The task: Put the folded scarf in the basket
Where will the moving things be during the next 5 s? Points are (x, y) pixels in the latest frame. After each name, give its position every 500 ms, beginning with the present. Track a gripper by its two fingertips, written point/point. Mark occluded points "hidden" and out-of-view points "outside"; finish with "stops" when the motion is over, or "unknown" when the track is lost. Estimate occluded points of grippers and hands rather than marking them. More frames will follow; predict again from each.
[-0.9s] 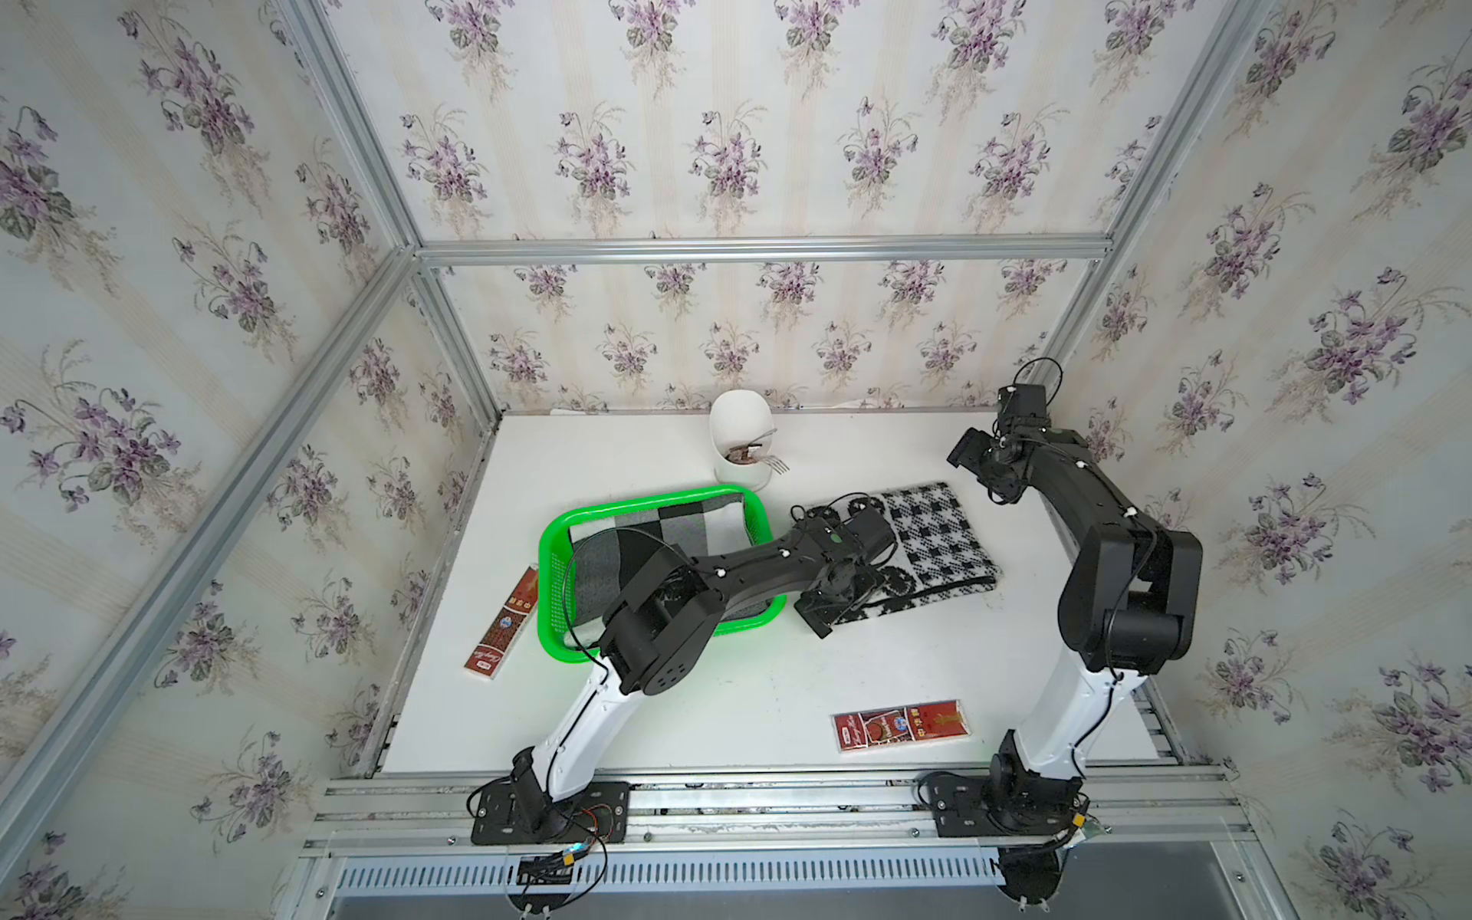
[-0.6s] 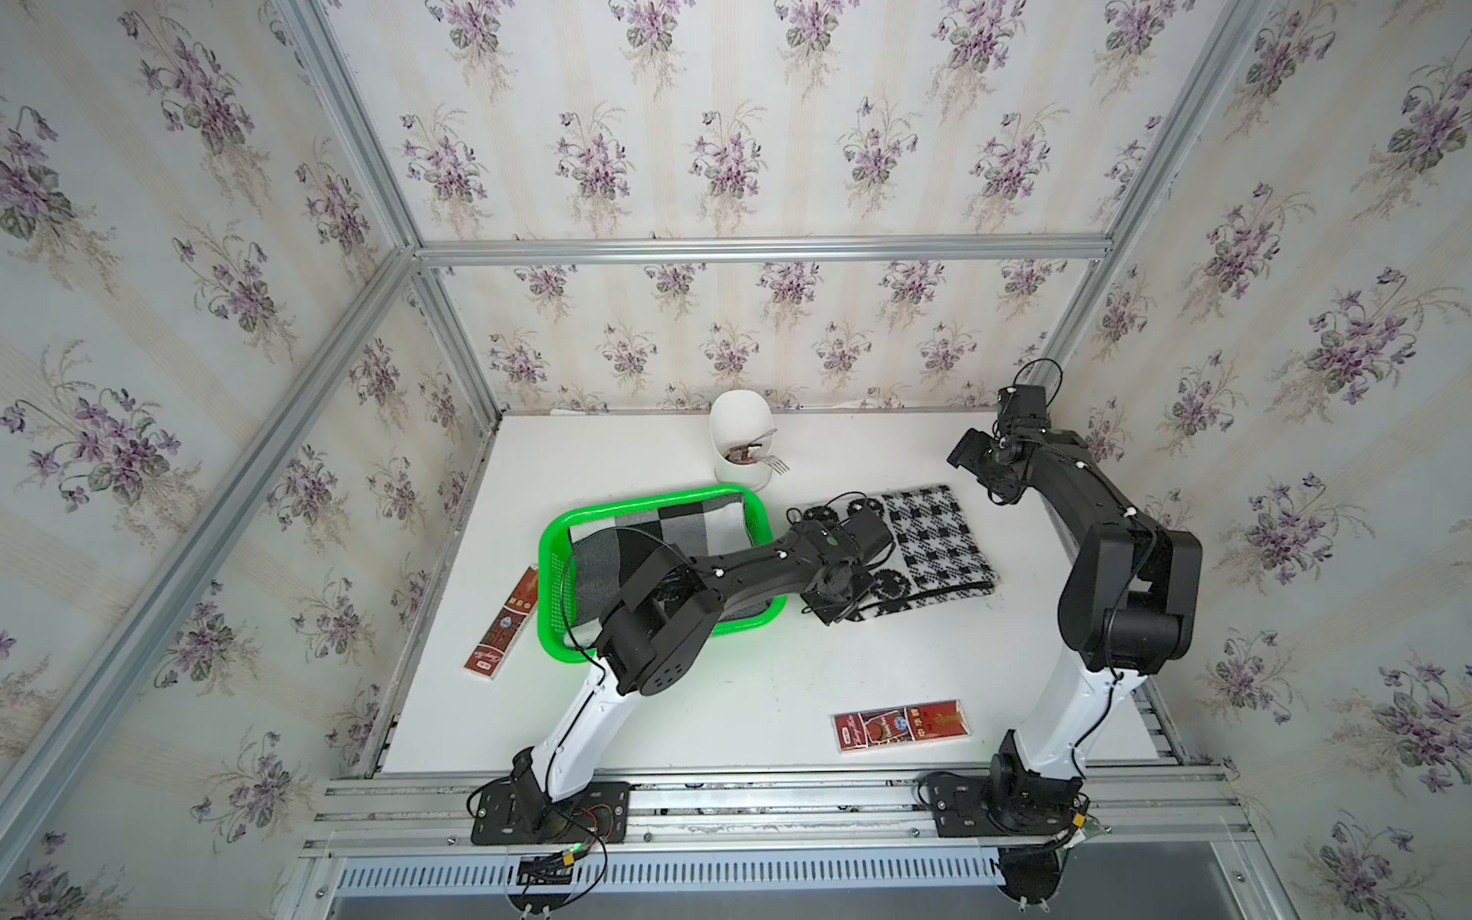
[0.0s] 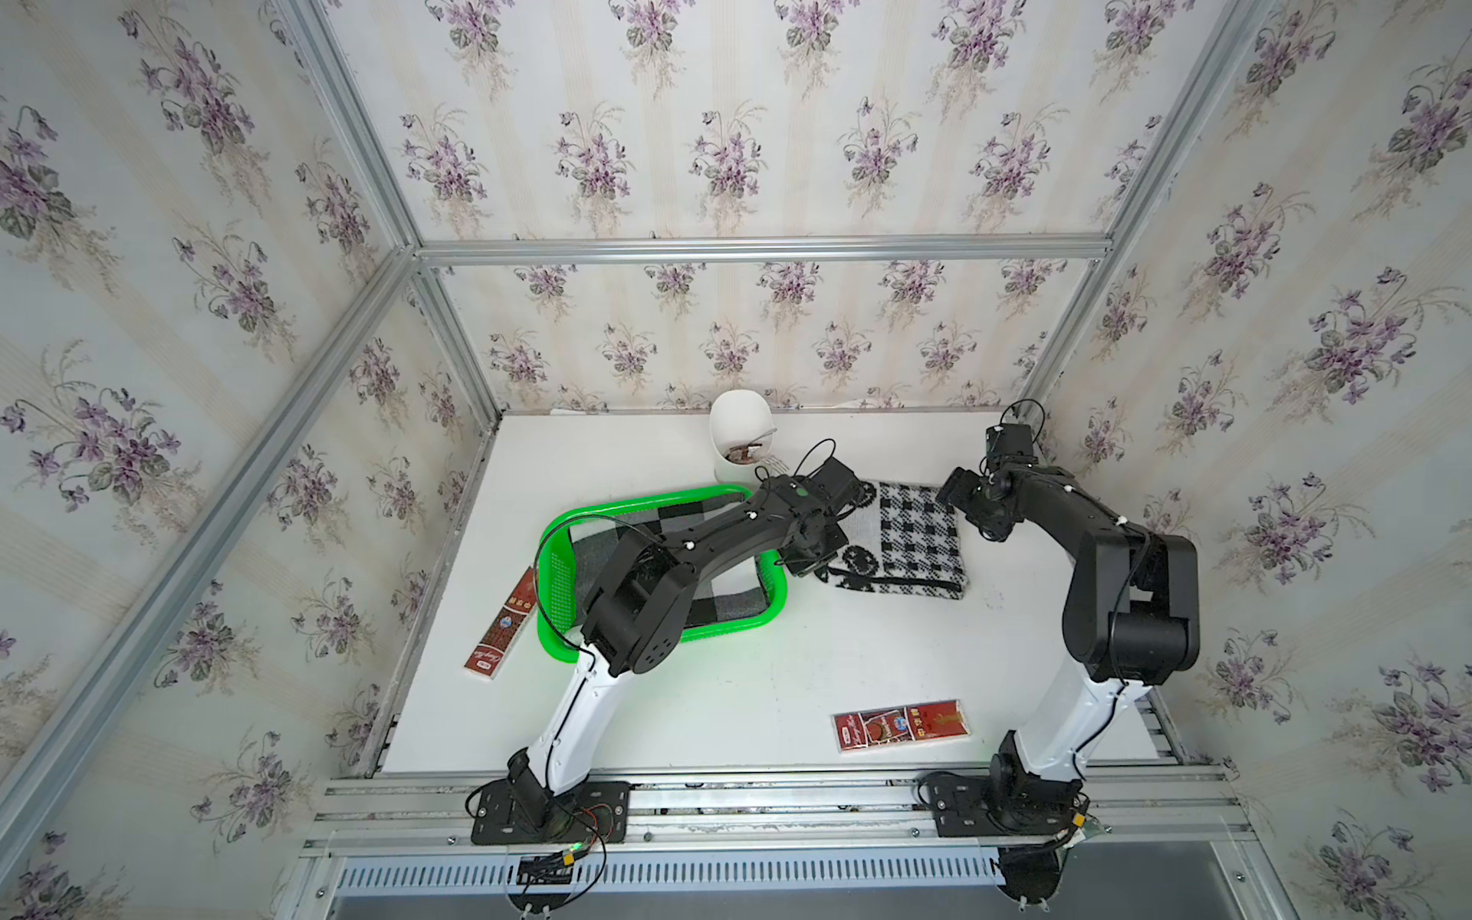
black and white patterned folded scarf: (876, 538) (876, 538) (876, 538) (886, 524) (858, 488) (700, 513) (668, 539) (665, 553) stops
robot's left gripper: (819, 560)/(823, 558) (820, 559)/(824, 556) (824, 552)/(828, 550) (849, 513)/(854, 511) (808, 496)/(813, 494) (645, 549)/(650, 546) (600, 587)/(605, 584) (594, 599)/(598, 595) (586, 615)/(591, 612) (587, 628)/(592, 625) (564, 626)/(602, 598)
robot's right gripper: (943, 497)/(980, 523) (926, 499)/(954, 518) (935, 505)/(938, 507) (946, 482)/(949, 484) (913, 437)/(916, 438) (762, 443)/(766, 444) (724, 464)/(727, 465) (728, 473)/(731, 473) (720, 487)/(723, 488) (726, 497)/(729, 497) (723, 487)/(754, 494)

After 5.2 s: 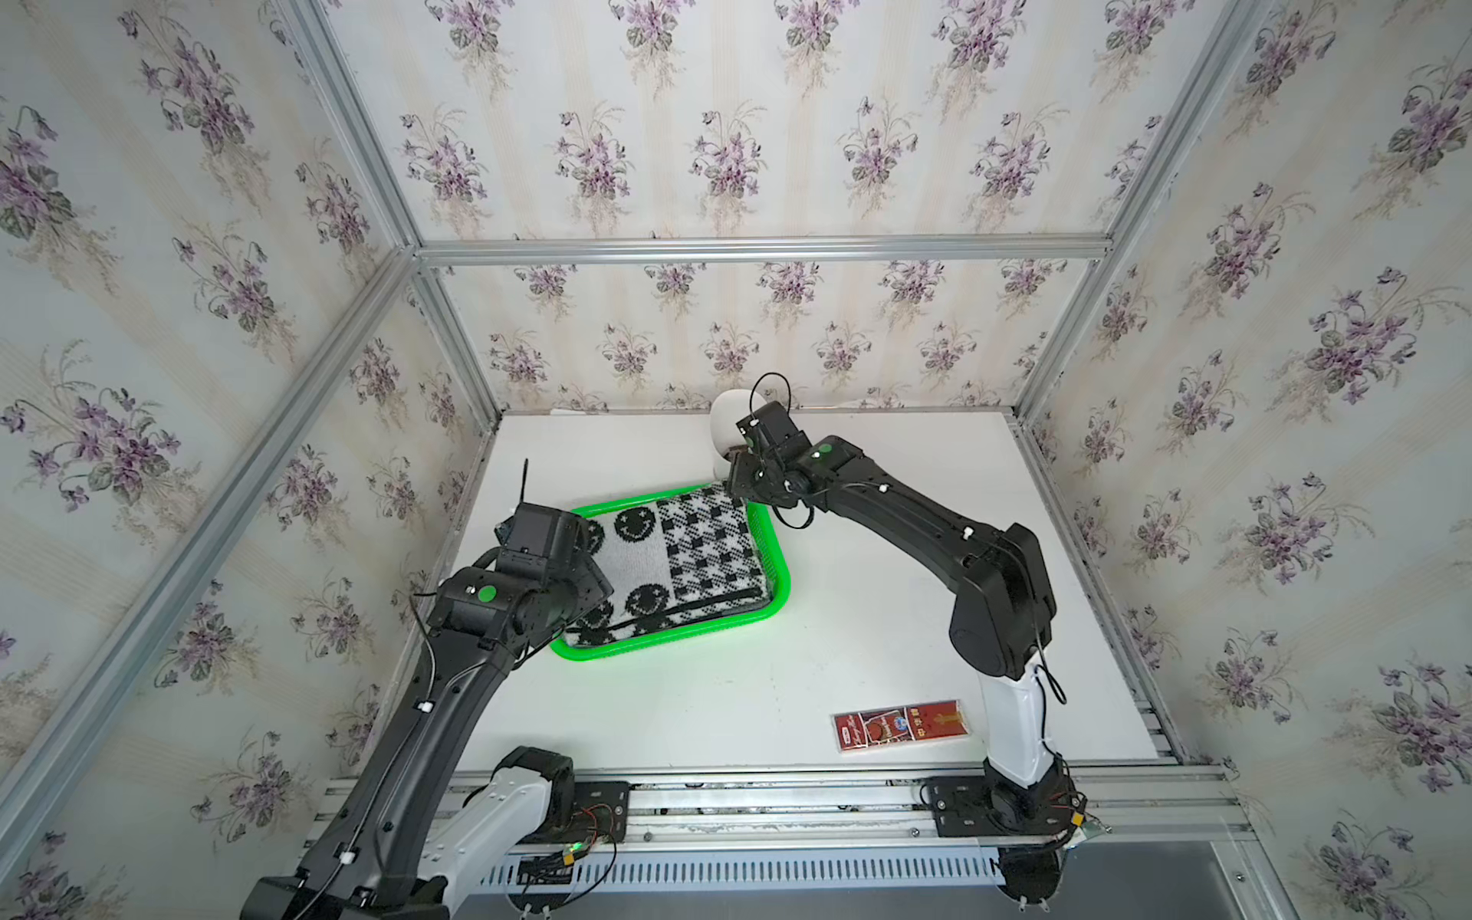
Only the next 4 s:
black and white patterned folded scarf: (665, 563) (665, 563) (665, 563) (680, 561) (711, 555) (729, 551) (748, 550) stops
green plastic basket: (667, 568) (667, 568) (667, 568) (684, 565) (715, 559) (732, 556) (750, 554) stops
robot's left gripper: (557, 612)/(598, 581) (525, 567)/(582, 525) (456, 577)/(516, 538) (496, 614)/(536, 568) (550, 573)/(595, 541) (525, 548)/(578, 531) (563, 538)/(617, 539) stops
robot's right gripper: (730, 481)/(762, 488) (789, 463)/(842, 478) (962, 480)/(1019, 509) (955, 475)/(1009, 502) (953, 482)/(1006, 508) (942, 499)/(997, 516) (955, 506)/(1013, 519) (940, 532)/(996, 540) (949, 522)/(1005, 533)

